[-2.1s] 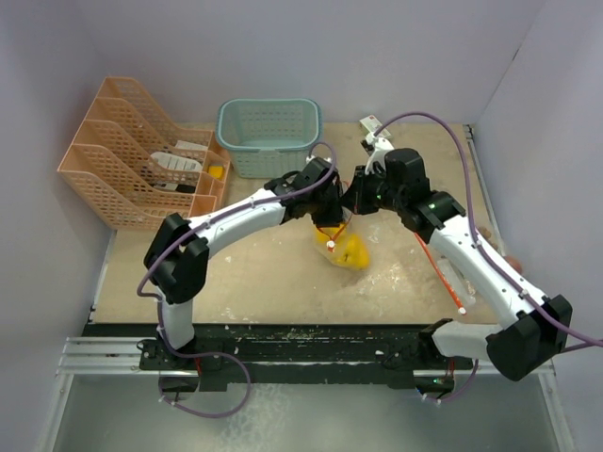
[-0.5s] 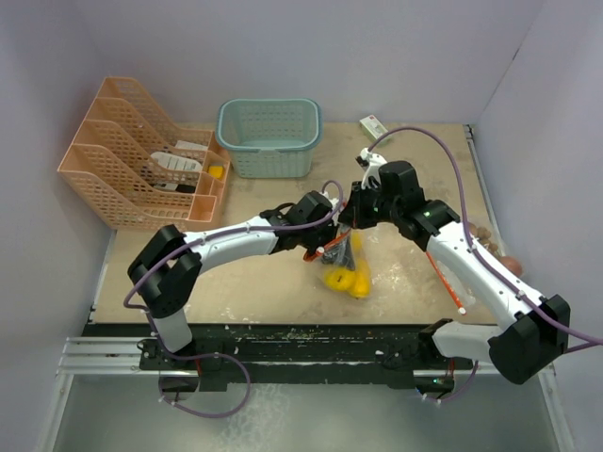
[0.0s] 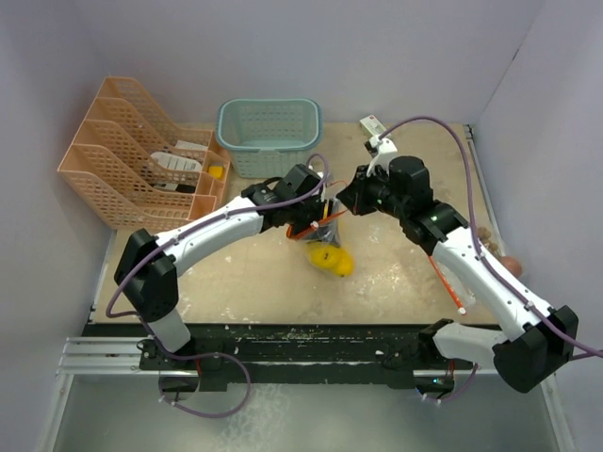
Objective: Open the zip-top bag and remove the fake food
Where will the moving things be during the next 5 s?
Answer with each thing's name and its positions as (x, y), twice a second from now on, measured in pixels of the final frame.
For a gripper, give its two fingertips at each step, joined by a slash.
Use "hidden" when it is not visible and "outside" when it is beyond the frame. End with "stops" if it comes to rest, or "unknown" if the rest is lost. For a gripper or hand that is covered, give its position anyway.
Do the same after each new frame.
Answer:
clear zip-top bag with orange zipper: (325, 235) (309, 252) (312, 238) (321, 230) (338, 233) (340, 234) (342, 235) (341, 234) (341, 235) (346, 236) (354, 243)
yellow fake apple: (324, 255) (318, 218) (318, 206) (316, 194) (311, 179) (272, 132) (268, 138) hidden (289, 143) (297, 142) (297, 142)
yellow fake bell pepper: hidden (295, 265) (309, 242) (324, 231) (335, 236) (337, 237) (337, 238) (336, 239) (337, 239) (341, 240) (351, 243)
yellow fake mango: (341, 263) (320, 293) (310, 275) (324, 261) (364, 257) (368, 256) (370, 256) (369, 255) (370, 255) (373, 256) (376, 260)
yellow fake pear: hidden (282, 271) (293, 247) (315, 230) (343, 226) (346, 226) (346, 226) (351, 230) (351, 229) (353, 227) (363, 228)
robot's left gripper: (318, 241)/(339, 243) (313, 202)/(334, 201) (307, 191)/(329, 189) (303, 184)/(325, 184) (300, 169)/(323, 169) (251, 111)/(270, 102) (236, 123)/(263, 109) (291, 162)/(314, 158) (324, 214)/(332, 214) (332, 227)/(339, 227) (330, 237)/(347, 236)
robot's right gripper: (339, 196)/(339, 196) (342, 213)/(342, 213) (340, 208)/(340, 208) (345, 203)/(345, 203) (343, 211)/(343, 211) (343, 213)/(343, 213) (348, 217)/(348, 217) stops

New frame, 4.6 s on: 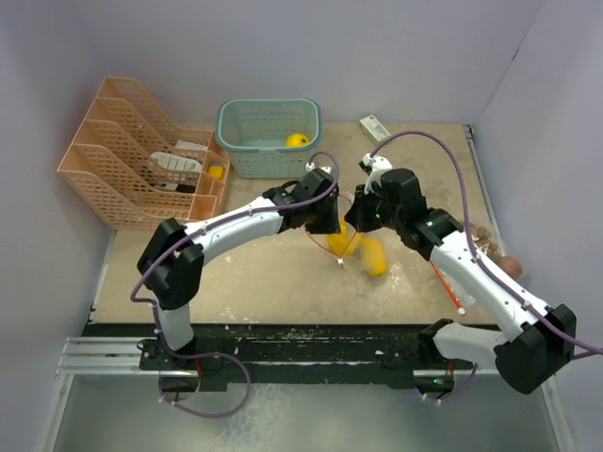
clear zip-top bag with orange zipper: (348, 236) (356, 246) (360, 250) (359, 248) (358, 248) (361, 248) (365, 247) (368, 244) stops
yellow fake bell pepper: (343, 241) (354, 243) (361, 239) (357, 237) (353, 238) (355, 239) (360, 236) (366, 235) (369, 236) (356, 239) (356, 238)
yellow fake mango: (374, 257) (377, 261) (379, 262) (380, 261) (383, 259) (387, 258) (390, 257) (393, 256) (396, 256) stops
yellow fake pear: (354, 227) (366, 229) (373, 230) hidden hidden hidden hidden (388, 227) stops
robot's left gripper: (332, 231)/(340, 231) (332, 237)/(352, 236) (342, 253)/(366, 252) (341, 251)/(347, 251) (333, 239)/(348, 240) (328, 235)/(358, 237) (340, 237)/(363, 238) (348, 231)/(369, 231) (342, 235)/(368, 235) (343, 235)/(368, 234) (347, 248)/(359, 247)
robot's right gripper: (346, 217)/(346, 217) (345, 218)/(345, 218) (348, 222)/(348, 222) (347, 226)/(347, 226) (347, 226)/(347, 226) (356, 225)/(356, 225) (361, 228)/(361, 228) (381, 199)/(387, 199) (373, 210)/(373, 210) (364, 223)/(364, 223) (363, 225)/(363, 225)

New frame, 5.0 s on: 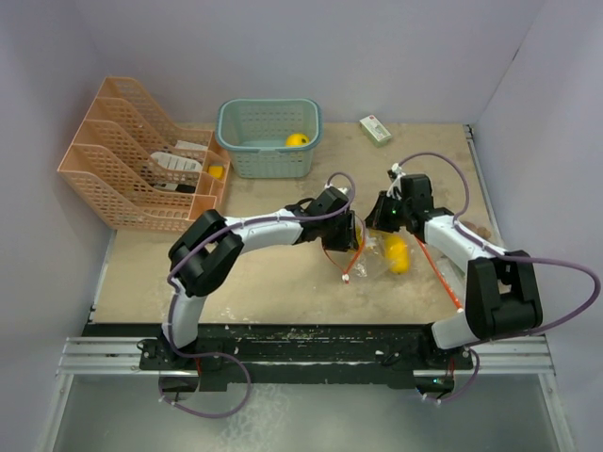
yellow fake bell pepper: (356, 238) (361, 240) (366, 241) (365, 245) (357, 253) (362, 260) (370, 264) (368, 266) (368, 266) (356, 260) (358, 259)
yellow fake pear: (387, 226) (387, 227) (387, 227) (384, 227) (380, 224) (376, 222) (371, 221) (371, 222) (370, 222) (365, 218) (367, 218)
robot's left gripper: (348, 249)/(358, 248) (339, 244)/(350, 244) (335, 239)/(357, 238) (336, 242)/(359, 242) (338, 245)/(364, 244) (358, 259)/(365, 259) (361, 257)/(362, 257) (349, 262)/(368, 263) (347, 264)/(366, 264) (346, 266)/(368, 266) (355, 271)/(364, 271)
robot's right gripper: (363, 225)/(363, 225) (364, 225)/(364, 225) (384, 225)/(392, 227) (382, 239)/(382, 239) (371, 241)/(371, 241) (368, 240)/(368, 240) (367, 241)/(367, 241) (368, 238)/(374, 240) (379, 245)/(381, 245) (363, 242)/(363, 242) (363, 240)/(363, 240)

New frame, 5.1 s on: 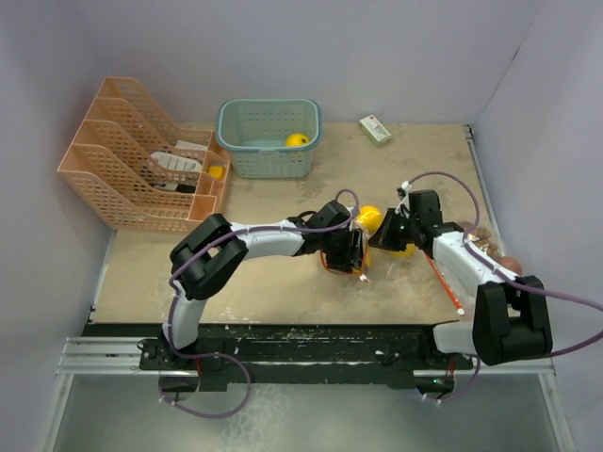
clear zip-top bag with orange zipper: (370, 248) (370, 248) (368, 244) (364, 243) (362, 241) stops
yellow fake bell pepper: (359, 259) (356, 259) (351, 253) (345, 251) (340, 245) (330, 231) (311, 204) (272, 136) (253, 144) hidden (259, 147)
yellow fake mango: (398, 244) (397, 242) (393, 241) (390, 242) (387, 242) stops
robot's left gripper: (353, 271)/(367, 271) (347, 268)/(371, 267) (338, 255)/(366, 255) (331, 249)/(356, 249) (333, 246)/(350, 246) (322, 231)/(340, 233) (300, 210)/(319, 211) (264, 141)/(282, 136) (240, 129)/(265, 118) (265, 166)/(287, 161) (302, 243)/(320, 242)
robot's right gripper: (367, 243)/(367, 243) (374, 249)/(374, 249) (362, 246)/(362, 246) (352, 246)/(352, 246) (351, 249)/(351, 249) (353, 254)/(353, 254) (353, 254)/(353, 254) (355, 252)/(355, 252) (355, 254)/(355, 254) (360, 245)/(360, 245) (368, 212)/(390, 217)

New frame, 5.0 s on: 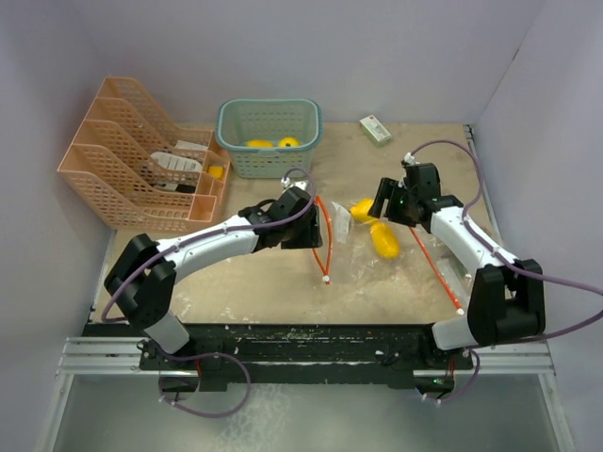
clear zip-top bag with orange zipper: (357, 242) (362, 243) (370, 241) (378, 241) (381, 241) (386, 233) (380, 237) (373, 241) (366, 245) (361, 247) (359, 247)
yellow fake mango: (384, 240) (385, 241) (392, 236) (402, 234) (406, 234) (414, 228) (407, 232) (400, 236) (385, 247) (371, 258) (367, 257)
yellow fake pear: (364, 210) (366, 210) (371, 205) (375, 204) (376, 206) (385, 196) (379, 201) (372, 207) (367, 212) stops
robot's left gripper: (303, 243)/(321, 242) (318, 240)/(335, 239) (320, 241)/(338, 240) (321, 250)/(339, 249) (322, 253)/(341, 253) (324, 257)/(344, 257) (326, 257)/(346, 256) (327, 258)/(332, 257) (306, 267)/(316, 265) (320, 249)/(342, 244) (347, 232)/(347, 232)
robot's right gripper: (370, 213)/(392, 218) (377, 222)/(384, 225) (385, 210)/(385, 210) (391, 206)/(391, 206) (390, 214)/(390, 214) (405, 195)/(405, 195) (388, 211)/(389, 211) (388, 214)/(388, 214) (384, 219)/(384, 219) stops

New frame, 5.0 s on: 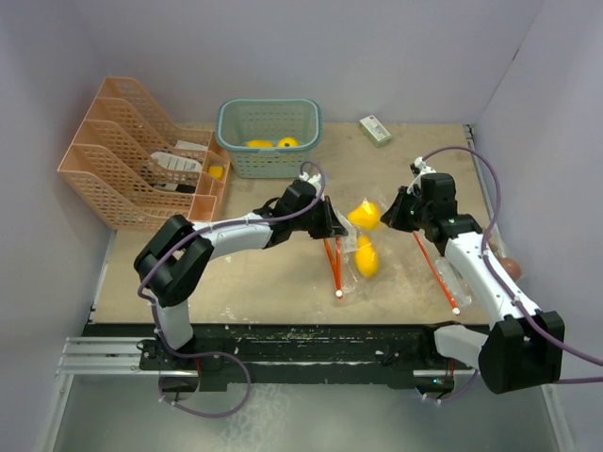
clear zip-top bag with orange zipper: (359, 247) (345, 247) (346, 248) (346, 248) (346, 249) (346, 249) (349, 249) (353, 248) (356, 248) (363, 254) (365, 260)
yellow fake mango: (367, 257) (351, 266) (351, 266) (351, 266) (351, 266) (351, 266) (353, 267) (357, 267) (357, 265) (368, 273) (370, 278)
yellow fake pear: (365, 216) (348, 231) (349, 232) (349, 233) (350, 234) (349, 234) (353, 234) (358, 234) (363, 234) (363, 237) (366, 245)
robot's left gripper: (346, 232)/(346, 232) (322, 237)/(322, 237) (308, 246)/(327, 241) (296, 251)/(308, 246) (303, 244)/(306, 241) (298, 240)/(301, 237) (334, 233)/(336, 232) (338, 252)/(346, 249) (344, 251)/(360, 245) (356, 259)/(377, 256) (357, 267)/(378, 268)
robot's right gripper: (382, 218)/(382, 218) (379, 225)/(379, 225) (378, 227)/(378, 227) (378, 228)/(378, 228) (378, 228)/(378, 228) (377, 230)/(377, 230) stops

